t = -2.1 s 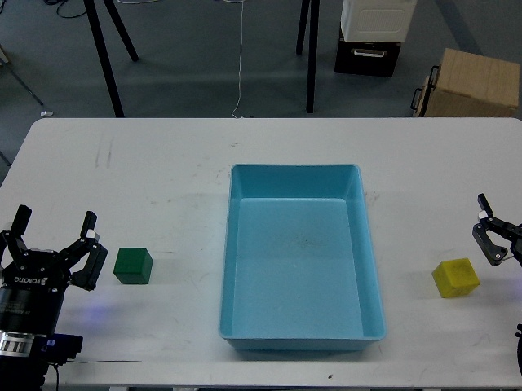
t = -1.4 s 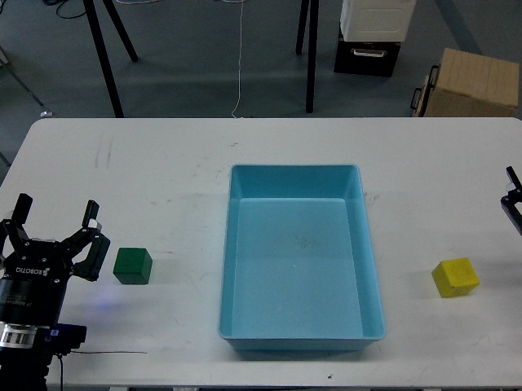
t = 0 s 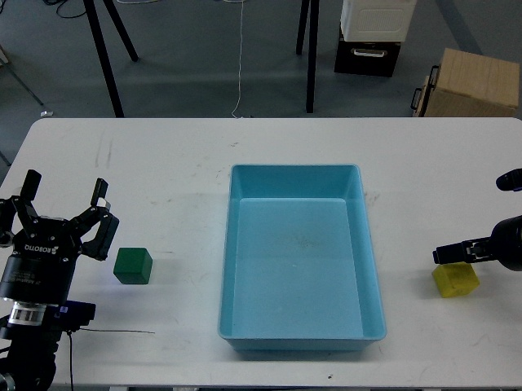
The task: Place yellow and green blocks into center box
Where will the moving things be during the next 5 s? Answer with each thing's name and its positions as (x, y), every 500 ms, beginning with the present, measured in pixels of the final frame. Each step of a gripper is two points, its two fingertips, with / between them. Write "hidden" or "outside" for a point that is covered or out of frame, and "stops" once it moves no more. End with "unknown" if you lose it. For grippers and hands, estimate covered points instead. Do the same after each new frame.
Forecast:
yellow block: (456, 278) (456, 278) (450, 255) (377, 193) (297, 235) (290, 249) (285, 261) stops
robot's left gripper: (42, 172)/(104, 182) (56, 175)/(116, 186) (72, 179)/(131, 191) (72, 178)/(130, 191) (71, 175)/(130, 187) (72, 170)/(132, 183) (73, 170)/(132, 183) (74, 169)/(133, 182) (70, 162)/(130, 175) (53, 159)/(114, 169) (10, 135)/(75, 140)
robot's right gripper: (437, 253)/(480, 249) (429, 269)/(460, 266) (452, 264)/(452, 264) (331, 156)/(331, 156) (278, 241)/(297, 232) (274, 237)/(309, 222) (304, 5)/(332, 43) outside outside/(501, 131) outside/(513, 182) outside/(519, 179)

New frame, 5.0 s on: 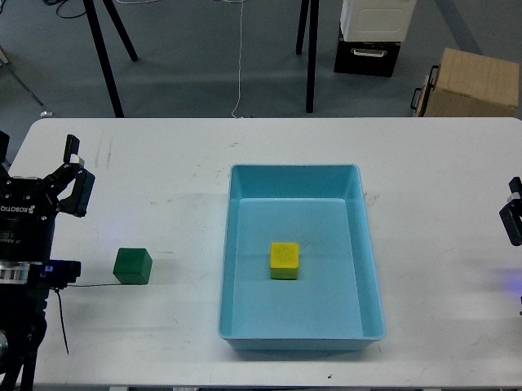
green block: (133, 266) (133, 266) (133, 266) (133, 266) (133, 266) (133, 266) (133, 266) (133, 266) (145, 250) (184, 200) (253, 207)
robot's left gripper: (9, 134)/(75, 139) (75, 164)/(132, 181) (64, 202)/(115, 221) (74, 174)/(110, 216) (131, 151)/(128, 202) (177, 191)/(133, 211) (148, 257)/(99, 262) (156, 262)/(109, 264) (143, 265)/(134, 266) (154, 209)/(154, 209) (261, 219)/(260, 219)
robot's right gripper: outside/(519, 179) outside/(513, 184) outside/(511, 186) outside/(505, 194) outside/(497, 191) outside/(493, 194) outside/(490, 197) outside/(491, 200) outside/(493, 200) outside/(496, 203) outside/(495, 205)

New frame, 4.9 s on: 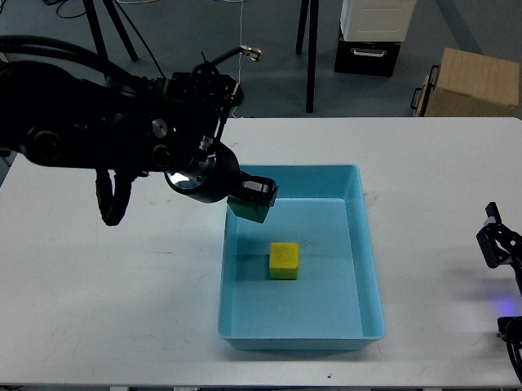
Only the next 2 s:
green block: (251, 202) (271, 246) (291, 290) (305, 323) (305, 323)
robot's left gripper: (256, 208)/(256, 208) (295, 249)/(254, 231) (345, 193)/(295, 183) outside/(331, 24) outside
robot's right gripper: outside/(494, 205) outside/(495, 205) outside/(497, 206) outside/(498, 191) outside/(502, 184)

